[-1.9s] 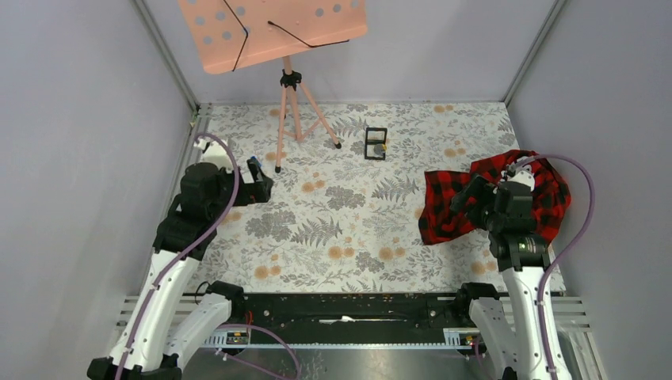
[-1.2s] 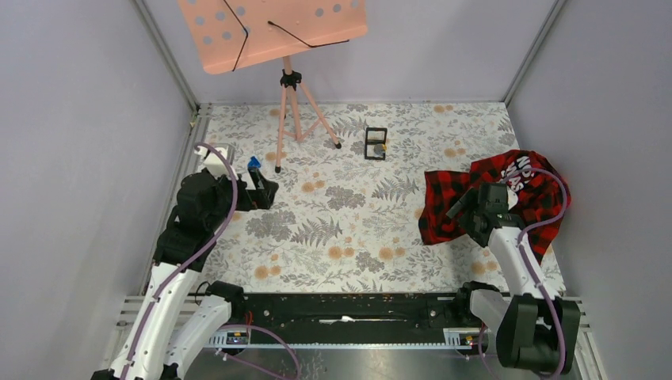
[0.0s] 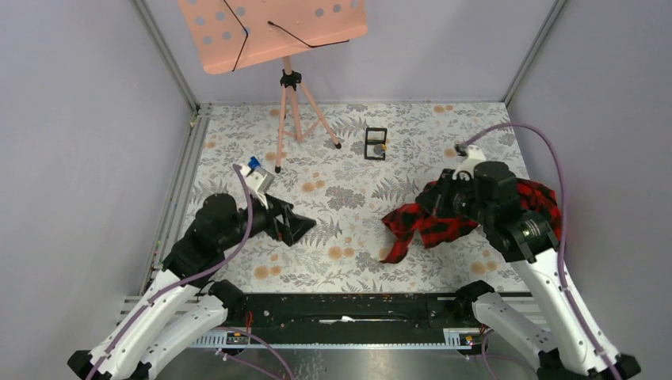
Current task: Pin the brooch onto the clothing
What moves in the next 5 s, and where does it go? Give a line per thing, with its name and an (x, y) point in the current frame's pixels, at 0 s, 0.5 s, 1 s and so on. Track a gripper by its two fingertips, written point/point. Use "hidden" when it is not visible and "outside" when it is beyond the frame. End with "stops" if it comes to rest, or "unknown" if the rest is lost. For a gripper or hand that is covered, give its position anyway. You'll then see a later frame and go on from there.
red and black plaid shirt: (478, 216) (438, 232) (429, 233) (414, 237) (387, 237) (375, 237) (373, 235) (319, 218) (304, 222) stops
robot's left gripper: (294, 205)/(316, 220) (337, 244)/(357, 268) (330, 231)/(351, 244) (315, 213)/(315, 214) (273, 211)/(273, 211) (273, 214)/(274, 214) (270, 208)/(270, 208) (222, 169)/(222, 169) (220, 184)/(220, 184) stops
robot's right gripper: (416, 198)/(416, 198) (353, 220)/(353, 220) (346, 219)/(346, 219) (363, 211)/(387, 205) (412, 231)/(442, 233) (430, 238)/(455, 251) (441, 231)/(441, 231) (483, 163)/(483, 163) (408, 216)/(424, 220) (366, 224)/(382, 226) (350, 214)/(361, 216)

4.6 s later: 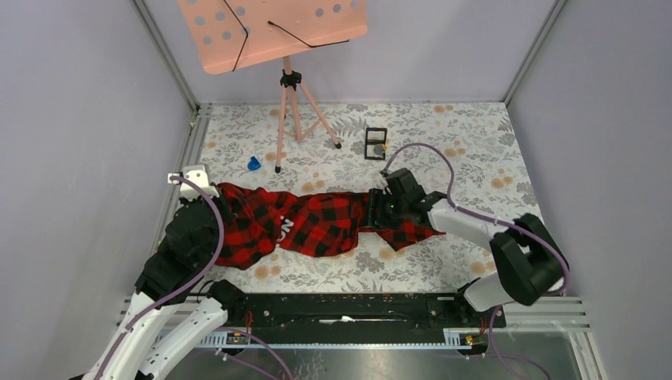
red and black plaid shirt: (302, 223) (304, 223) (304, 223) (353, 212) (373, 225) (357, 235) (357, 233) (357, 233) (353, 228) (344, 199) (343, 164)
robot's left gripper: (222, 187)/(223, 187) (222, 186)/(223, 186) (225, 186)/(225, 185) (228, 173)/(264, 171) (246, 182)/(275, 183) (266, 218)/(289, 213) (287, 230)/(308, 220) (297, 229)/(312, 216) (306, 226)/(310, 223) (281, 172)/(282, 172) (211, 115)/(212, 115)
robot's right gripper: (359, 225)/(373, 227) (348, 213)/(359, 214) (355, 208)/(355, 208) (391, 150)/(391, 150) (342, 184)/(342, 184) (316, 201)/(340, 194) (407, 223)/(431, 226) (414, 219)/(435, 227) (420, 226)/(420, 226) (440, 171)/(440, 171) (515, 96)/(515, 96)

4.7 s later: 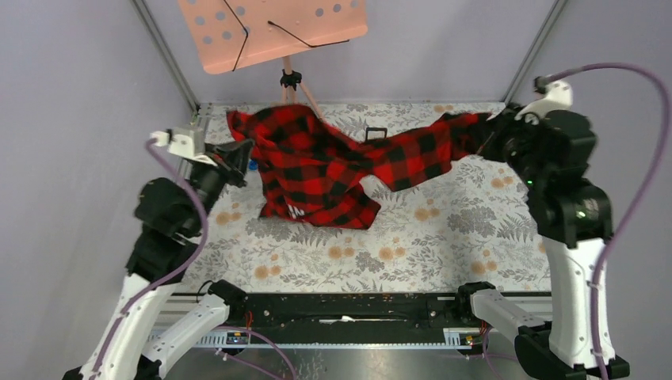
red and black plaid shirt: (338, 165) (349, 164) (322, 205) (304, 235) (302, 246) (302, 246) (298, 239) (327, 208) (353, 192) (345, 195) (338, 208)
robot's left gripper: (252, 137)/(252, 137) (151, 117)/(152, 118) (152, 119)/(153, 120) (265, 150)/(265, 150) (263, 159)/(264, 159) (258, 156)/(258, 157) (248, 151)/(249, 151) (220, 130)/(221, 130) (223, 127)/(224, 128) (203, 140)/(203, 140) (266, 148)/(267, 148)
robot's right gripper: (473, 126)/(473, 126) (560, 99)/(560, 99) (449, 167)/(449, 167) (412, 190)/(431, 195) (359, 236)/(372, 229) (334, 252)/(348, 239) (342, 220)/(342, 220) (430, 135)/(430, 135) (492, 118)/(492, 118) (494, 107)/(494, 107) (457, 133)/(457, 133)

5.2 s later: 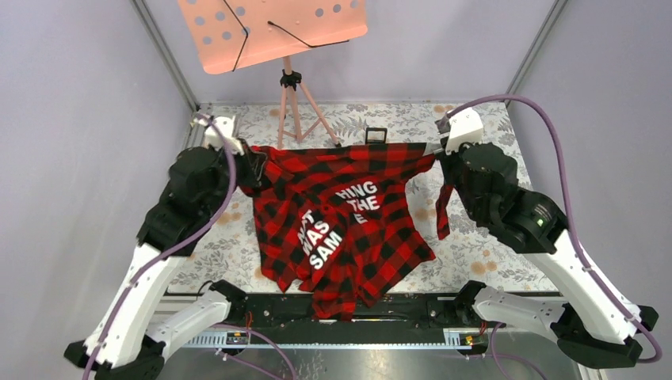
red and black plaid shirt: (339, 215) (340, 224) (340, 224) (340, 228) (340, 228) (340, 228) (340, 228) (341, 228) (342, 229) stops
robot's left gripper: (263, 153)/(263, 153) (241, 174)/(241, 174) (281, 154)/(281, 154) (277, 146)/(295, 147) (269, 154)/(300, 154) (270, 202)/(299, 198) (259, 224)/(285, 214) (261, 239)/(277, 230) (262, 232)/(264, 231) (252, 238)/(267, 228) (253, 236)/(271, 224)
robot's right gripper: (451, 146)/(451, 146) (470, 166)/(470, 166) (432, 168)/(432, 168) (407, 167)/(422, 164) (404, 182)/(433, 180) (403, 243)/(428, 250) (394, 262)/(415, 269) (394, 258)/(403, 260) (429, 237)/(429, 237) (417, 229)/(442, 235) (378, 287)/(403, 283)

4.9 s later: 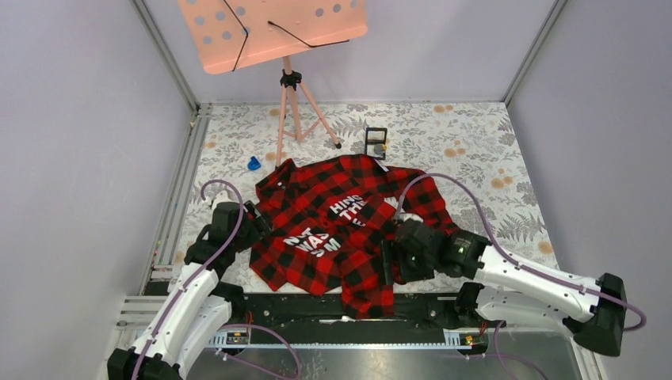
robot's left gripper: (253, 235)/(270, 223) (254, 237)/(271, 225) (256, 234)/(269, 225) (258, 230)/(258, 230) (251, 231)/(260, 224) (241, 228)/(263, 213) stops
robot's right gripper: (379, 281)/(405, 277) (360, 313)/(385, 306) (371, 299)/(371, 299) (422, 271)/(422, 271) (431, 276)/(456, 268) (367, 277)/(392, 263) (316, 290)/(330, 272) (320, 284)/(330, 270) (320, 290)/(325, 283) (321, 304)/(321, 304) (326, 266)/(347, 244)

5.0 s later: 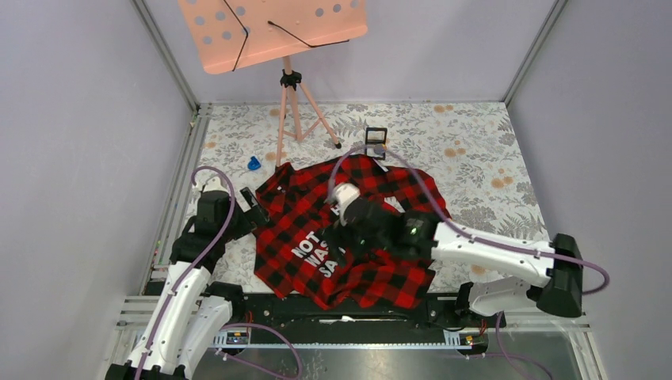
robot's left gripper: (240, 226)/(267, 212) (283, 228)/(309, 224) (326, 241)/(345, 243) (320, 257)/(335, 258) (308, 243)/(327, 243) (295, 216)/(316, 210) (282, 204)/(301, 196) (262, 190)/(286, 184) (250, 192)/(276, 186) stops
robot's right gripper: (330, 255)/(353, 235) (376, 209)/(401, 204) (389, 211)/(392, 210) (399, 224)/(402, 224) (411, 201)/(434, 201) (397, 179)/(416, 181) (381, 147)/(397, 149) (388, 147)/(400, 154) (382, 147)/(389, 152) stops

